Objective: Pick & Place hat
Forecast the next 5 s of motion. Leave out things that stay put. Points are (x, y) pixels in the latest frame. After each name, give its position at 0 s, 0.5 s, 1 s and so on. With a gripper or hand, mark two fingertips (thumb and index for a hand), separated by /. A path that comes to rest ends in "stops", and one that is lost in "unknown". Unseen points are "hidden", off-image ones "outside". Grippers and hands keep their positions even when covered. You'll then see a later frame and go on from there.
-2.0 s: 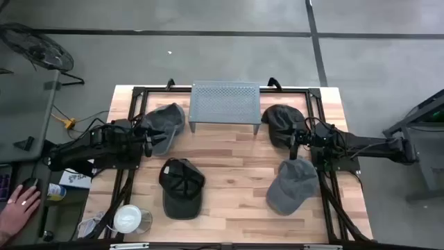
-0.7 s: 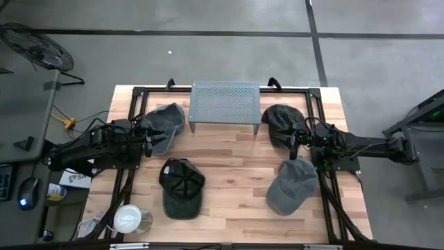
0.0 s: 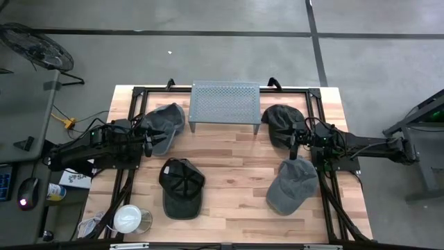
human hand: outside outside outside outside outside outside outside outside outside (294, 249)/(310, 244) (289, 244)/(300, 229)
robot's right gripper: (273, 137)/(274, 131) (273, 137)/(274, 132) (273, 137)/(274, 131) (273, 137)/(274, 131) (274, 128)/(275, 123) (278, 98)/(281, 95) (280, 94)/(283, 89) (290, 102)/(294, 98) (292, 101)/(300, 99) (282, 108)/(294, 106) (279, 111)/(291, 109)

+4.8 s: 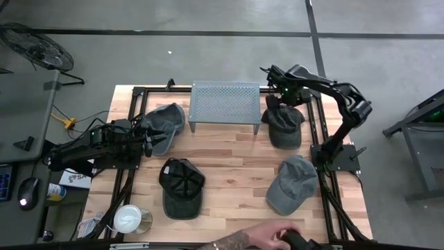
dark grey washed baseball cap: (284, 126) (284, 126) (284, 126) (285, 127) (285, 128) (286, 127) (288, 122) (285, 113) (265, 102) (244, 98) (243, 98)
human hand: (290, 247)/(301, 232) (287, 239)/(298, 225) (288, 235)/(300, 223) (292, 239)/(303, 226) (296, 243)/(307, 229) (298, 245)/(309, 231) outside outside (295, 249)/(308, 247) (282, 249)/(296, 248) (287, 247)/(287, 241)
robot's right gripper: (279, 110)/(291, 108) (278, 112)/(290, 111) (278, 111)/(289, 110) (283, 116)/(289, 116) (285, 115)/(286, 115) (289, 114)/(289, 114) (294, 111)/(295, 111) (295, 104)/(296, 104) (272, 92)/(272, 92) (248, 88)/(249, 88) (244, 86)/(245, 86)

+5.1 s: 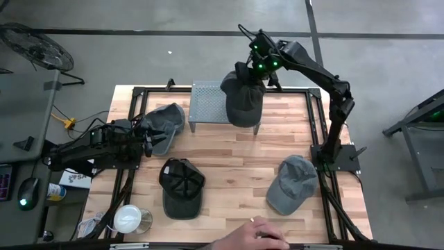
human hand: (289, 247)/(285, 240) (274, 247)/(281, 229) (269, 246)/(280, 224) (270, 245)/(281, 224) (273, 245)/(284, 224) (279, 247)/(292, 234) (284, 249)/(300, 247) outside outside outside outside
robot's right gripper: (242, 84)/(243, 84) (242, 81)/(242, 82) (242, 81)/(243, 81) (242, 81)/(244, 81) (239, 80)/(246, 80) (245, 77)/(254, 76) (264, 87)/(274, 85) (271, 113)/(280, 110) (274, 148)/(282, 143) (294, 164)/(303, 161) (305, 172)/(314, 167)

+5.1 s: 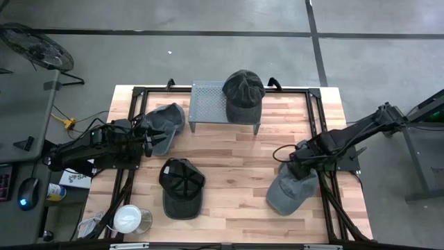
light blue-grey baseball cap: (292, 185) (292, 185) (292, 185) (292, 185) (292, 185) (292, 186) (292, 186) (290, 187) (282, 180) (272, 162) (264, 163)
robot's right gripper: (305, 172)/(313, 166) (303, 175)/(311, 170) (298, 173)/(307, 168) (296, 167)/(305, 159) (296, 167)/(306, 160) (296, 171)/(307, 164) (297, 171)/(304, 167) (297, 166)/(297, 166) (282, 161)/(282, 161) (276, 159)/(276, 159) (273, 162)/(273, 162)

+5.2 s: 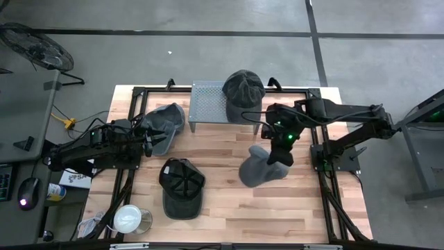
light blue-grey baseball cap: (262, 167) (248, 163) (239, 161) (226, 154) (220, 145) (219, 137) (219, 129) (219, 127) (219, 132) stops
robot's left gripper: (164, 133)/(166, 138) (166, 128)/(168, 132) (167, 124)/(167, 127) (171, 119)/(170, 125) (182, 115)/(180, 127) (199, 115)/(196, 129) (203, 120)/(202, 134) (211, 116)/(212, 131) (211, 118)/(212, 133) (214, 121)/(215, 136) (215, 122)/(215, 129)
robot's right gripper: (268, 164)/(268, 164) (253, 163)/(253, 163) (243, 158)/(243, 158) (223, 155)/(223, 155) (216, 140)/(216, 140) (213, 126)/(213, 126) (213, 116)/(213, 116) (213, 116)/(213, 116) (212, 120)/(212, 120) stops

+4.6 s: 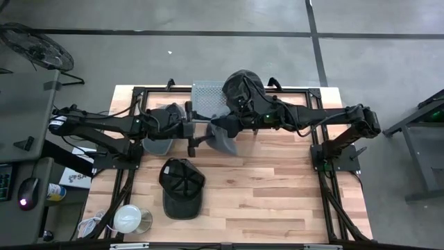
light blue-grey baseball cap: (222, 134) (220, 133) (218, 129) (213, 122) (205, 110) (209, 108) (212, 107) (213, 108) (214, 109) (214, 111) (213, 113)
robot's left gripper: (216, 121)/(217, 135) (215, 126)/(215, 127) (210, 122)/(210, 122) (207, 116)/(207, 116) (195, 93)/(195, 93) (197, 90)/(197, 90) (208, 94)/(208, 94) (211, 95)/(211, 95) (211, 96)/(211, 96) stops
robot's right gripper: (212, 121)/(212, 121) (212, 122)/(212, 122) (213, 122)/(213, 121) (214, 113)/(214, 113) (218, 111)/(219, 104) (218, 108)/(222, 95) (221, 105)/(226, 92) (220, 104)/(225, 91) (214, 109)/(218, 97) (215, 108)/(216, 104) (215, 108)/(215, 108)

